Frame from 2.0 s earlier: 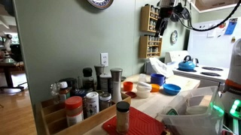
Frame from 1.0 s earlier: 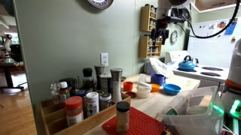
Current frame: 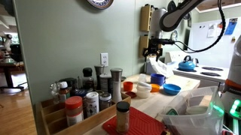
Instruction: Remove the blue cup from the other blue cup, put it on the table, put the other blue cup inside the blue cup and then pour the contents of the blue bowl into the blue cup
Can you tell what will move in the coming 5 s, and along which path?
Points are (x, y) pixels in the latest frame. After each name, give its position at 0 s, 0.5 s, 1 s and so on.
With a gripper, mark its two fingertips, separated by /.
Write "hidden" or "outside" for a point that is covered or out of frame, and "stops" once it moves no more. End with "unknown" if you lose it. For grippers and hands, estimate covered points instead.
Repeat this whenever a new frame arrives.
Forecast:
dark blue cup: (157, 78) (157, 78) (157, 78) (157, 78) (158, 78) (158, 77) (158, 72) (156, 68) (152, 70) (151, 74) (150, 78)
gripper: (156, 61)/(146, 61) (158, 65)/(148, 66) (159, 71)/(149, 72) (157, 75)/(151, 76) (155, 76)/(151, 77) (152, 75)/(152, 75) (153, 72)/(152, 72) (151, 66)/(150, 66) (147, 69)/(147, 69) (145, 73)/(144, 73) (145, 76)/(144, 76)

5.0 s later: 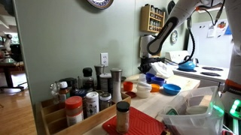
dark blue cup: (158, 81) (158, 81) (158, 81) (158, 81) (158, 81) (158, 82) (158, 82) (157, 80) (155, 77) (153, 74) (150, 72)
gripper: (145, 76)/(144, 76) (147, 71)/(142, 72) (157, 68)/(148, 69) (165, 73)/(156, 74) (166, 76)/(159, 78) (164, 80)/(163, 80) (163, 80)/(163, 80) (162, 77)/(162, 77) (162, 72)/(161, 72) (158, 68)/(157, 68) (156, 69)/(155, 69)

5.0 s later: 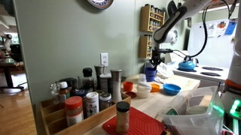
gripper: (156, 69)/(155, 69) (155, 71)/(155, 71) (155, 72)/(155, 72) (156, 73)/(154, 73) (162, 70)/(155, 71) (169, 72)/(163, 73) (171, 75)/(166, 76) (171, 76)/(168, 78) (173, 80)/(172, 82) (172, 83)/(171, 85) (170, 84)/(169, 86)

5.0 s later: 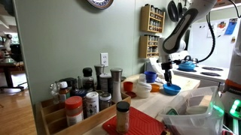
light blue bowl: (172, 89) (171, 89) (171, 89) (168, 88) (167, 87) (167, 84) (168, 82) (164, 78) (160, 74) (157, 71) (157, 71)
gripper: (170, 84)/(169, 86) (169, 85)/(169, 86) (169, 85)/(169, 86) (169, 85)/(169, 85) (169, 84)/(169, 84) (169, 81)/(169, 81) (170, 79)/(170, 79) (168, 76)/(168, 76) (163, 72)/(163, 72) (162, 70)/(161, 70) (161, 70)/(161, 70)

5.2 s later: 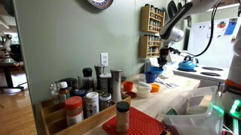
light blue bowl: (156, 70) (154, 70) (153, 69) (153, 68) (153, 67) (154, 67) (154, 67) (154, 67) (154, 66) (153, 66) (153, 65)
gripper: (161, 69)/(161, 69) (159, 69)/(159, 69) (158, 68)/(158, 68) (158, 66)/(157, 66) (158, 65)/(158, 65) (159, 65)/(158, 65) (159, 64)/(159, 64) (159, 65)/(159, 65) (159, 64)/(159, 64) (158, 63)/(158, 63) (158, 62)/(157, 62)

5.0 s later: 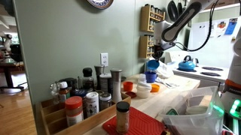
light blue bowl: (153, 65) (153, 64) (153, 63) (153, 64) (154, 65) (156, 66) (161, 70) (165, 76) (167, 79) (167, 81) (167, 82)
gripper: (158, 62)/(157, 62) (157, 61)/(157, 61) (157, 60)/(157, 60) (158, 61)/(158, 62) (158, 63)/(158, 63) (160, 64)/(159, 64) (164, 68)/(163, 68) (168, 74)/(168, 75) (169, 75)/(168, 75) (168, 78)/(168, 78) (168, 80)/(168, 80)

